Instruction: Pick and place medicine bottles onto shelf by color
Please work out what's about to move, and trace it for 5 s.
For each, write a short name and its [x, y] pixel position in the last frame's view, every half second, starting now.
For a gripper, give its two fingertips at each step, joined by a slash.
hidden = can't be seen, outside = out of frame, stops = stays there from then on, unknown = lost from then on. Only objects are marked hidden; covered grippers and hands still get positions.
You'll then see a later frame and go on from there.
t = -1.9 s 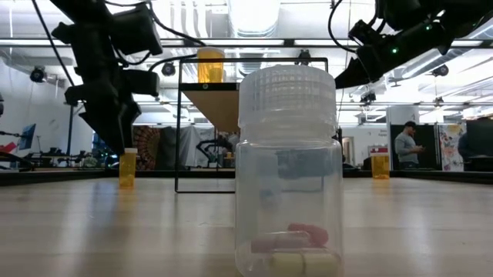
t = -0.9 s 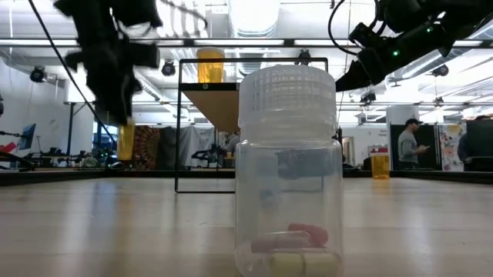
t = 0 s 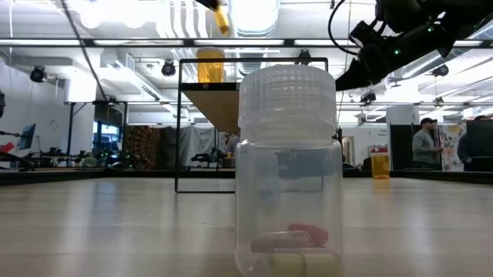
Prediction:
slim amber pill bottle: [221, 17] [250, 67] hidden hidden hidden hidden hidden hidden hidden hidden hidden
robot's left gripper: [219, 11]/[219, 9] [246, 58]/[246, 57] [242, 76]/[242, 74] [240, 85]/[241, 83] [244, 90]/[244, 87] [243, 90]/[244, 87] [243, 91]/[244, 87] [241, 81]/[241, 77] [228, 52]/[226, 47] [204, 43]/[203, 42] [174, 10]/[170, 7]
robot's right gripper: [325, 89]/[325, 89] [327, 93]/[327, 93] [327, 94]/[327, 94] [327, 94]/[327, 94] [327, 94]/[327, 94] [327, 94]/[327, 94] [327, 95]/[327, 95] [327, 95]/[327, 95] [326, 92]/[326, 92] [329, 69]/[329, 69] [339, 61]/[339, 61]

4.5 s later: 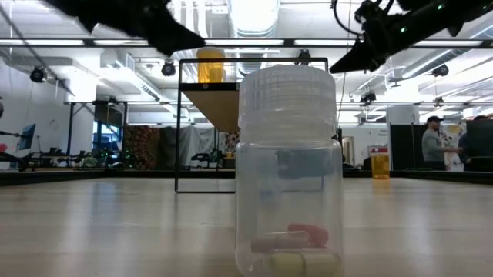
clear bottle with blue pills: [267, 172] [267, 172] [267, 172] [267, 172] [267, 172] [267, 172] [267, 172] [265, 130] [262, 58] [259, 7] [256, 36]
robot's left gripper: [204, 43]/[203, 42] [174, 10]/[170, 7] [210, 25]/[206, 21] [237, 95]/[233, 86] [254, 117]/[252, 111] [262, 137]/[262, 134] [259, 144]/[258, 142] [266, 108]/[265, 103] outside [258, 8]/[263, 2] [252, 55]/[258, 52]
robot's right gripper: [329, 69]/[329, 69] [339, 61]/[339, 61] [341, 71]/[341, 71] stops

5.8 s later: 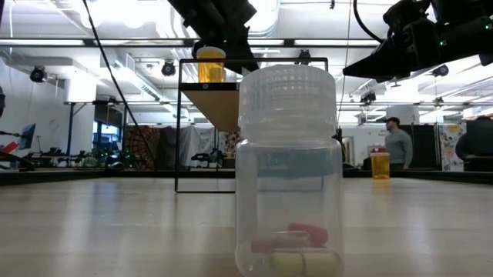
robot's left gripper: [249, 74]/[255, 71] [252, 68]/[255, 64] [248, 64]/[252, 60] [252, 75]/[255, 72] [246, 80]/[250, 77] [248, 78]/[252, 75] [248, 78]/[252, 75] [248, 79]/[252, 74] [247, 60]/[253, 53] [228, 4]/outside outside
robot's right gripper: [343, 70]/[343, 70] [343, 70]/[343, 70] [343, 70]/[343, 70] [343, 70]/[343, 70] [343, 70]/[343, 70] [343, 70]/[343, 70] [343, 70]/[343, 70] [343, 70]/[343, 70] [343, 70]/[343, 70] [345, 67]/[345, 67] [377, 55]/[371, 60]

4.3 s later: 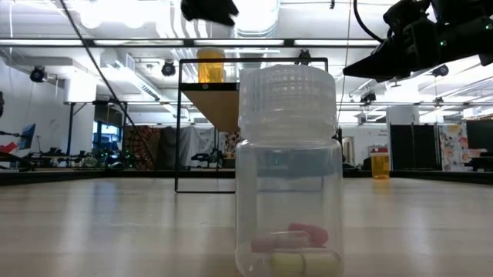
wide amber pill bottle: hidden hidden hidden hidden hidden hidden hidden [241, 1] [244, 28] [247, 55] [248, 67]
robot's left gripper: [234, 24]/[237, 15] outside [169, 4]/[168, 3] [171, 8]/[171, 8] [171, 9]/[171, 9] [172, 6]/[172, 6] [173, 5]/[173, 5] outside outside stops
robot's right gripper: [343, 70]/[343, 70] [359, 52]/[358, 53] [422, 31]/[394, 50] outside/[487, 73] outside outside outside outside [247, 40]/[249, 47] [249, 53]/[252, 60] [247, 52]/[251, 62]

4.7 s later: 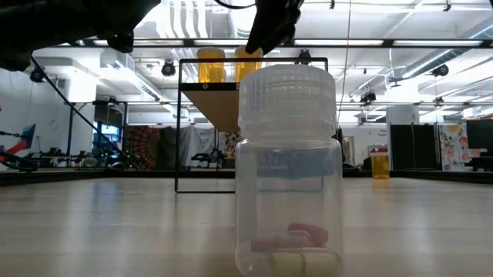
clear bottle with red and yellow pills: [289, 174] [289, 174] [289, 174] [289, 174] [289, 174] [289, 174] [289, 174] [294, 174] hidden hidden [277, 58]
robot's left gripper: outside outside outside [160, 9]/[160, 8] [161, 11]/[161, 11] [159, 9]/[159, 9] [158, 8]/[158, 8] [158, 8]/[158, 8] [156, 8]/[156, 8] [154, 6]/[154, 6] [174, 10]/[173, 10]
robot's right gripper: [249, 53]/[252, 61] [246, 43]/[248, 53] [313, 13]/[308, 18] [354, 23]/[353, 23] outside outside outside/[281, 54] [330, 55]/[251, 110] [292, 52]/[258, 83] outside [273, 35]/[274, 42]

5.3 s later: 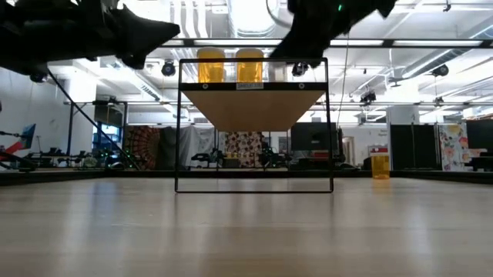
clear bottle with red and yellow pills: [277, 68] [275, 75] [274, 80] stops
wide amber pill bottle: [380, 165] [380, 165] [380, 165] [380, 165] [380, 165] [380, 165] [380, 165] [380, 165] [380, 165] [369, 132] [351, 75]
robot's left gripper: [179, 29]/[179, 29] [179, 33]/[179, 33] [179, 34]/[179, 34] [179, 34]/[179, 34] [179, 34]/[179, 34] [179, 37]/[179, 37] [179, 41]/[179, 41] stops
robot's right gripper: [270, 58]/[271, 64] [268, 75]/[271, 80] [266, 77]/[269, 82] [267, 77]/[271, 84] [271, 57]/[275, 70] [325, 65]/[333, 68] [350, 125]/[368, 123] [365, 151]/[387, 147] [365, 161]/[384, 157] [367, 155]/[379, 152] [340, 70]/[348, 75]

